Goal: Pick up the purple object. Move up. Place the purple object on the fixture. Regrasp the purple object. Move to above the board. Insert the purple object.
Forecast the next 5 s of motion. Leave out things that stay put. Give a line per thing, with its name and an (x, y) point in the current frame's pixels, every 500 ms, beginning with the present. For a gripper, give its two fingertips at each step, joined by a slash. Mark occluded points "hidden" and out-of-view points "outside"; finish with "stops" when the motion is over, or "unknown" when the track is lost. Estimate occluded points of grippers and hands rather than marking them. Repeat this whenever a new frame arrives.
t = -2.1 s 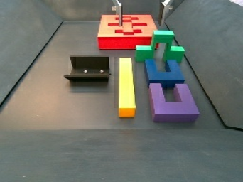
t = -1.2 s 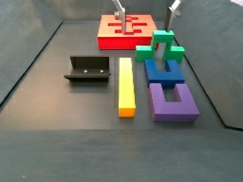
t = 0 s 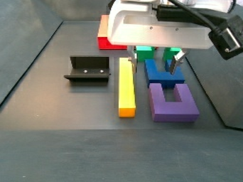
purple U-shaped block: (173, 104) (173, 104) (173, 104) (173, 104) (173, 104) (173, 104) (173, 104) (174, 104) (174, 104) (175, 104) (178, 104)
gripper: (134, 69)/(169, 72) (138, 74)/(172, 75) (140, 82)/(172, 83) (142, 85)/(173, 87) (137, 86)/(168, 88) (139, 86)/(170, 88) (138, 85)/(169, 87) (139, 89)/(169, 90) (148, 90)/(161, 91) (150, 90)/(164, 91) (152, 91)/(166, 92)

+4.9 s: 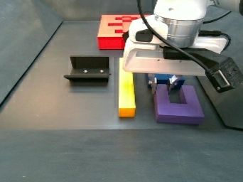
purple U-shaped block: (178, 105) (179, 101) (184, 93) (159, 71) (137, 48) (117, 40) (103, 42) (98, 43) (94, 43) (84, 46) (86, 48)
gripper: (152, 91)/(166, 92) (151, 92)/(165, 93) (155, 77)/(170, 78) (131, 54)/(147, 56) (112, 32)/(128, 34) (95, 21)/(111, 24) (83, 28)/(97, 32) (81, 27)/(95, 30) (76, 27)/(90, 28) (67, 26)/(80, 30) (67, 31)/(81, 33)

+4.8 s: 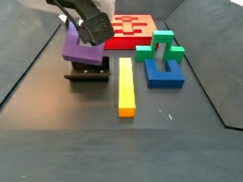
purple U-shaped block: (84, 46) (87, 51) (90, 56) (90, 60) stops
gripper: (66, 29)/(80, 32) (70, 34)/(83, 35) (71, 42)/(84, 43) (64, 41)/(91, 44) (59, 32)/(87, 35) (57, 29)/(86, 31) (52, 28)/(82, 31) (49, 26)/(79, 29) (55, 36)/(84, 40) (62, 43)/(90, 46) (61, 46)/(89, 50)

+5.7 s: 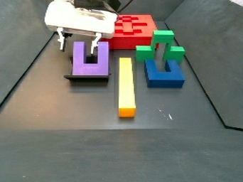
purple U-shaped block: (91, 59) (89, 59) (87, 58) (87, 58) (83, 54) (72, 3) hidden hidden hidden hidden hidden
gripper: (62, 50)/(90, 54) (70, 50)/(83, 52) (69, 49)/(82, 51) (69, 49)/(82, 51) (64, 44)/(77, 45) outside outside outside outside outside outside

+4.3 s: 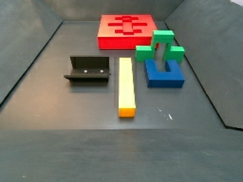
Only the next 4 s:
purple U-shaped block: hidden hidden hidden (129, 0) (129, 4) (128, 8) (127, 10) (127, 13) (127, 15)
gripper: outside outside outside outside outside (114, 2)/(123, 1) (114, 2)/(122, 2) (114, 4)/(122, 4) (114, 12)/(122, 12)

